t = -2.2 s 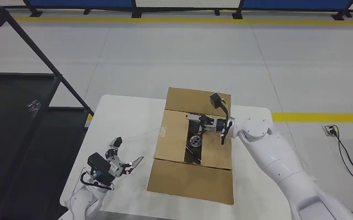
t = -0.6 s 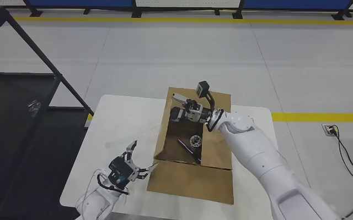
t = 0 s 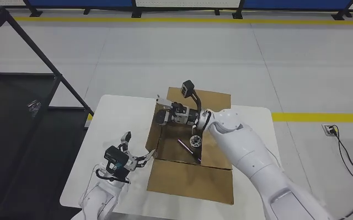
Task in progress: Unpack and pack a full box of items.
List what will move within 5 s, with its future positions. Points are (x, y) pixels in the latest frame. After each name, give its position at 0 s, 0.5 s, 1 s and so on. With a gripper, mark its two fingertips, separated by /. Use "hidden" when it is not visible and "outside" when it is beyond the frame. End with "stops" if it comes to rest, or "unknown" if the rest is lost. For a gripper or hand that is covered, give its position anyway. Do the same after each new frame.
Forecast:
robot's left gripper: (125, 131)/(156, 150) (111, 132)/(143, 147) (105, 137)/(136, 151) (102, 134)/(135, 149) (112, 124)/(147, 147) (160, 122)/(188, 150) (161, 124)/(188, 151) (186, 134)/(208, 148) (197, 144)/(215, 148) (204, 143)/(222, 147) (214, 134)/(232, 141)
robot's right gripper: (159, 99)/(157, 116) (167, 101)/(163, 116) (201, 82)/(186, 97) (211, 77)/(193, 92) (225, 97)/(203, 100) (261, 107)/(233, 102) (259, 108)/(232, 103) (275, 120)/(250, 112) (288, 122)/(262, 114) (291, 125)/(264, 116) (303, 123)/(274, 113)

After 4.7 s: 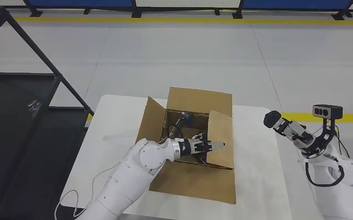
robot's left gripper: (207, 139)/(224, 144) (221, 133)/(239, 140) (236, 136)/(255, 144) (241, 143)/(263, 150) (239, 144)/(262, 149) (243, 137)/(264, 142) (230, 105)/(243, 108) (179, 101)/(186, 109) (140, 108)/(141, 113) (131, 114)/(130, 118) (128, 112)/(126, 114)
robot's right gripper: (294, 124)/(266, 115) (320, 124)/(287, 113) (351, 134)/(314, 121) outside/(325, 126) outside/(317, 125) (350, 129)/(314, 121) (318, 114)/(298, 111) (296, 115)/(280, 110) (217, 157)/(226, 128) (206, 158)/(218, 130) (198, 152)/(212, 126)

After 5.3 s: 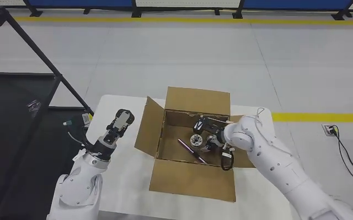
small spray can: (211, 141) (211, 139) (219, 136) (238, 135) (257, 133) hidden hidden hidden (264, 134) (269, 131) (272, 127)
robot's left gripper: (128, 112)/(126, 114) (128, 112)/(126, 114) (128, 112)/(126, 114) (128, 112)/(126, 114) (128, 112)/(126, 114) (128, 112)/(126, 114) (128, 112)/(126, 114) (128, 112)/(126, 114) (128, 112)/(126, 114) (127, 115)/(127, 117) (128, 137)/(137, 136)
robot's right gripper: (201, 152)/(214, 128) (207, 144)/(211, 137) (221, 132)/(226, 124) (272, 128)/(280, 124) (260, 133)/(267, 130) (253, 133)/(260, 130) (251, 134)/(258, 131) (246, 132)/(252, 130) (254, 134)/(261, 131) (268, 127)/(276, 126) (274, 124)/(283, 123)

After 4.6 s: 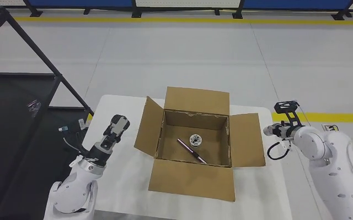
cardboard box: (194, 141) (194, 141) (194, 140) (191, 139) (186, 139) (182, 139) (178, 139) stops
small spray can: (271, 130) (272, 126) (270, 127) (269, 129) (267, 132) (265, 135) (262, 138) (261, 140) (261, 140) hidden (261, 140)
round metal part: (195, 140) (195, 140) (196, 140) (193, 139) (189, 139) (186, 139) (183, 139) stops
shiny metal rod: (192, 151) (192, 151) (192, 151) (188, 150) (184, 150) (181, 150) stops
robot's left gripper: (123, 118)/(124, 120) (129, 138)/(140, 138) (138, 137)/(142, 136) (134, 132)/(134, 132) (121, 132)/(122, 132) (116, 133)/(119, 132) (106, 137)/(120, 130) (103, 137)/(115, 129) (95, 129)/(99, 124) (93, 129)/(95, 124) (93, 129)/(95, 124)
robot's right gripper: (270, 127)/(278, 126) (273, 124)/(282, 124) (271, 125)/(279, 124) (269, 127)/(276, 126) (266, 129)/(273, 127) (263, 133)/(270, 131) (258, 136)/(269, 133) (255, 136)/(272, 132) (234, 122)/(264, 103) (183, 145)/(199, 117) (171, 147)/(188, 126)

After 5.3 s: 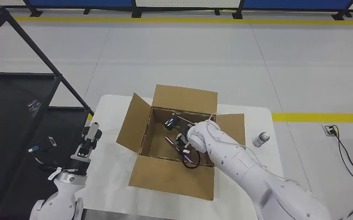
round metal part: (183, 139) (182, 137) (195, 131) (211, 128) (237, 144) (263, 159) (262, 158) (262, 158) hidden hidden hidden
robot's left gripper: (93, 129)/(95, 124) (93, 129)/(95, 124) (93, 129)/(95, 124) (93, 129)/(95, 124) (93, 129)/(95, 124) (93, 129)/(95, 124) (93, 129)/(95, 124) (93, 129)/(95, 124) (93, 129)/(95, 124) (80, 135)/(79, 129) (77, 134)/(74, 128)
robot's right gripper: (173, 147)/(191, 127) (175, 141)/(182, 132) (169, 130)/(176, 121) (215, 129)/(226, 120) (261, 156)/(274, 151) (257, 158)/(268, 155) (253, 159)/(266, 154) (257, 145)/(287, 133) (205, 137)/(228, 109) (167, 144)/(183, 118) (162, 151)/(179, 129)

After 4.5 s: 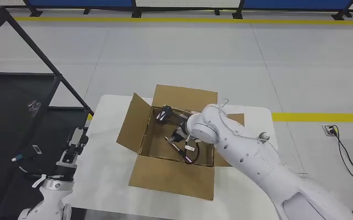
shiny metal rod: (179, 150) (179, 150) (179, 150) (179, 149) (179, 148) (179, 146) (175, 133) (171, 123) (213, 135) (267, 153) (281, 166)
robot's left gripper: (80, 135)/(79, 129) (77, 134)/(74, 128) (74, 133)/(69, 125) (75, 132)/(70, 124) (75, 133)/(70, 124) (77, 133)/(73, 125) (83, 132)/(81, 125) (88, 131)/(86, 125) (92, 130)/(92, 125) (101, 129)/(102, 125) (105, 128)/(107, 124)
robot's right gripper: (167, 144)/(183, 118) (162, 151)/(179, 129) (170, 150)/(180, 139) (172, 153)/(181, 143) (176, 152)/(180, 148) (175, 143)/(175, 143) (170, 132)/(170, 131) (167, 120)/(168, 119) (189, 123)/(190, 123) (273, 137)/(273, 137) (280, 165)/(280, 165)

